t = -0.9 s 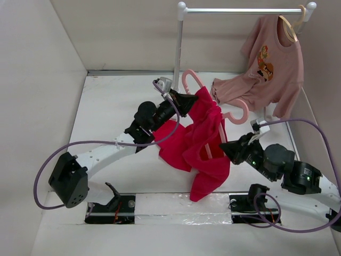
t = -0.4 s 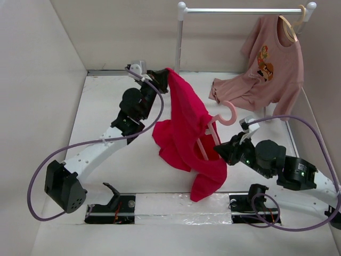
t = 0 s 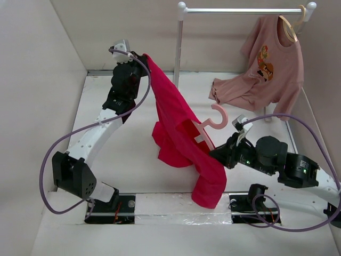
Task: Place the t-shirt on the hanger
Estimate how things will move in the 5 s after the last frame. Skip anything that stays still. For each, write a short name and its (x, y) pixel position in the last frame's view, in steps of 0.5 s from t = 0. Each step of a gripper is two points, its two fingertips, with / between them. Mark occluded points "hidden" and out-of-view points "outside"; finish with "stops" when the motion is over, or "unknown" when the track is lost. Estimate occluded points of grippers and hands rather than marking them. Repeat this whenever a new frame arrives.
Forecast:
red t-shirt: (184, 133) (194, 138) (193, 134) (220, 108) (233, 105) (236, 92) (241, 74) (242, 78) (242, 78) (246, 80) (247, 78)
pink plastic hanger: (198, 134) (205, 116) (202, 111) (240, 80) (255, 68) (260, 50) (269, 32) (270, 36) stops
robot's left gripper: (144, 55)/(144, 55) (146, 82)/(146, 82) (142, 84)/(142, 84) (165, 83)/(166, 83) (202, 131)/(204, 132) (181, 145)/(183, 146) (176, 163)/(178, 165) (170, 161)/(173, 164) (167, 158)/(171, 161) (163, 156)/(172, 161) (164, 147)/(180, 155)
robot's right gripper: (208, 151)/(209, 151) (220, 135)/(221, 134) (219, 126)/(220, 125) (254, 99)/(256, 98) (258, 88)/(259, 88) (263, 63)/(264, 63) (271, 46)/(273, 46) (270, 48)/(271, 48) (265, 52)/(271, 53) (263, 55)/(282, 61) (277, 110)/(301, 105)

